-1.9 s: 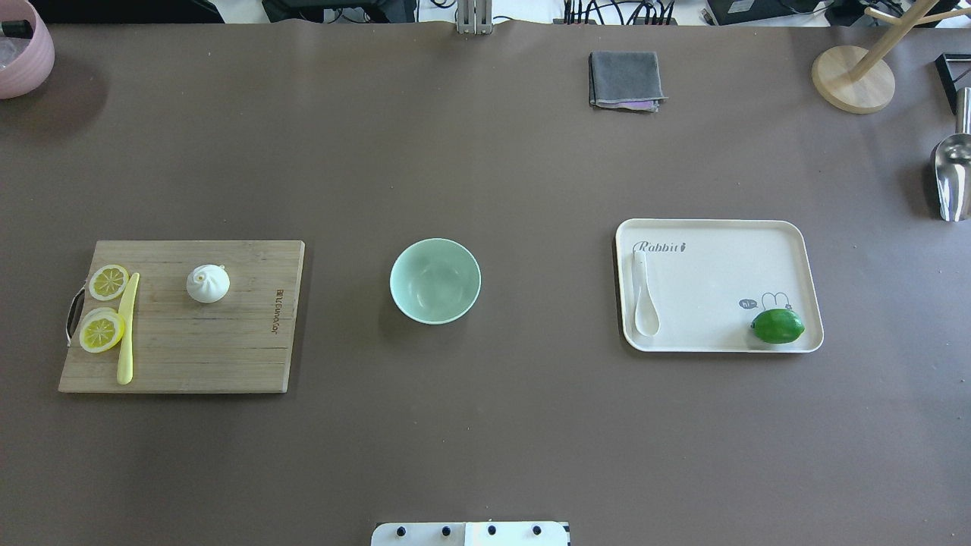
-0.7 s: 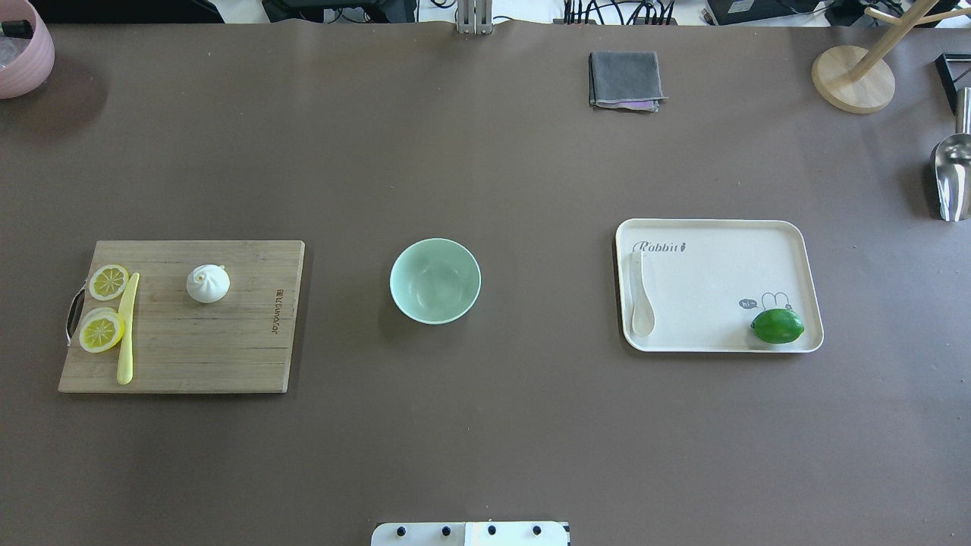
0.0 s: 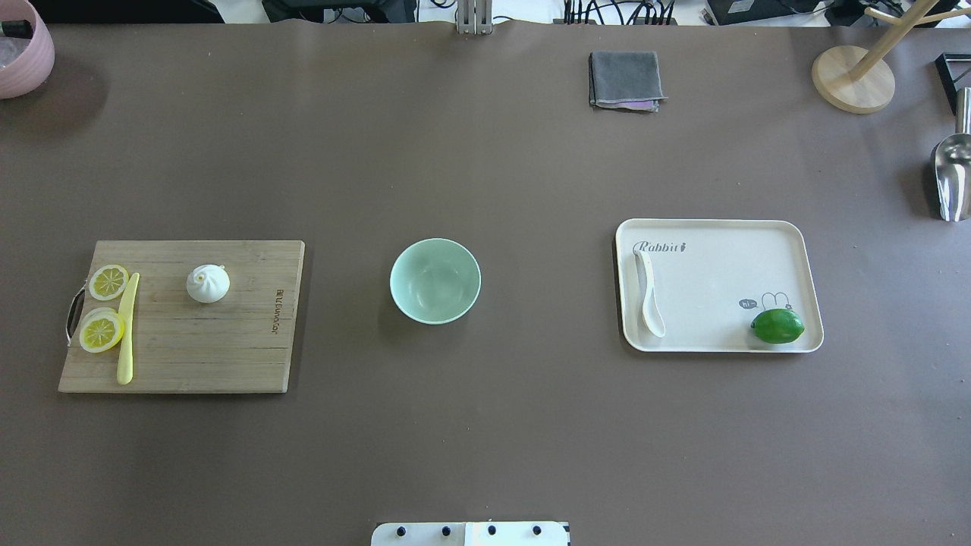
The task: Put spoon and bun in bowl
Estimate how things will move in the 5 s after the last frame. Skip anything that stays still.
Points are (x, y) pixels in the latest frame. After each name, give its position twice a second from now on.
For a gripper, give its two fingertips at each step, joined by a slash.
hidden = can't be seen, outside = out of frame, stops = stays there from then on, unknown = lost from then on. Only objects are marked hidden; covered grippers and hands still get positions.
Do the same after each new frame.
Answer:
robot's left gripper: outside outside outside outside outside outside outside outside (3, 161)/(59, 167) (41, 163)/(96, 166) (44, 161)/(99, 164)
robot's right gripper: outside outside outside outside outside outside (910, 189)/(965, 178) (795, 192)/(849, 187) (681, 224)/(736, 227) (638, 257)/(690, 257) (632, 272)/(678, 271)

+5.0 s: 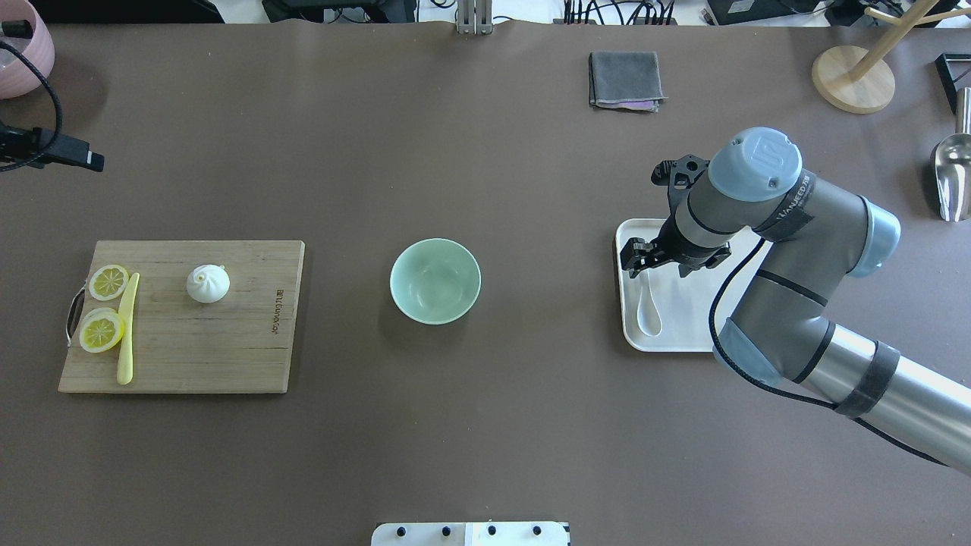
white ceramic spoon: (646, 296) (647, 296) (648, 296) (625, 278) (592, 254) (560, 230) (512, 228) (487, 235) (472, 244) (455, 249) (444, 256)
white steamed bun: (208, 284) (208, 284) (208, 284) (208, 284) (208, 284) (208, 284) (208, 284) (208, 283) (209, 282) (206, 267) (209, 255)
robot's left gripper: (44, 161)/(99, 164) (46, 160)/(100, 164) (46, 160)/(100, 163) (51, 161)/(105, 165) (94, 193)/(147, 198) (154, 238)/(206, 243) (176, 264)/(228, 271) (188, 269)/(224, 274) (206, 269)/(214, 271) (202, 259)/(206, 259) (207, 240)/(210, 240)
robot's right gripper: (632, 272)/(678, 271) (630, 281)/(670, 279) (635, 282)/(649, 281) (625, 263)/(635, 263) (601, 229)/(610, 229) (553, 201)/(564, 203) (504, 196)/(515, 198) (477, 212)/(487, 214) (466, 214)/(477, 216) (457, 216)/(468, 218) (439, 221)/(449, 222)

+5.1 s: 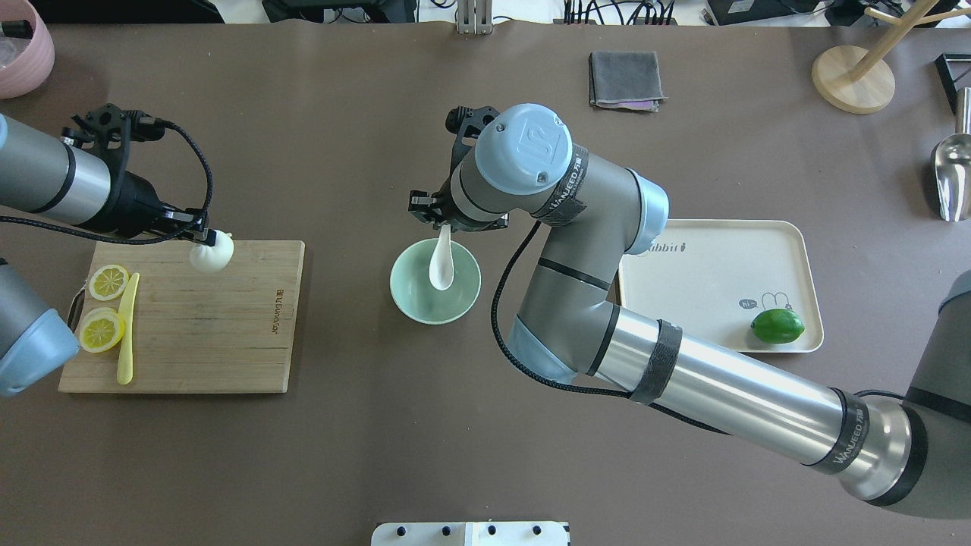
white steamed bun: (211, 252) (233, 238) (329, 225) (398, 229) (414, 259) (430, 288) (437, 300) stops
robot's left gripper: (209, 239)/(212, 239) (224, 230)/(228, 230) (333, 195)/(337, 194) (405, 219)/(408, 218) (422, 264)/(432, 262) (391, 256)/(440, 245) (218, 174)/(290, 181) outside/(76, 84) outside outside outside
robot's right gripper: (438, 223)/(449, 224) (415, 219)/(469, 228) (496, 190)/(554, 199) (639, 163)/(692, 164) (724, 146)/(775, 143) (783, 137)/(834, 133) (888, 125)/(938, 128) (956, 156)/outside outside outside outside

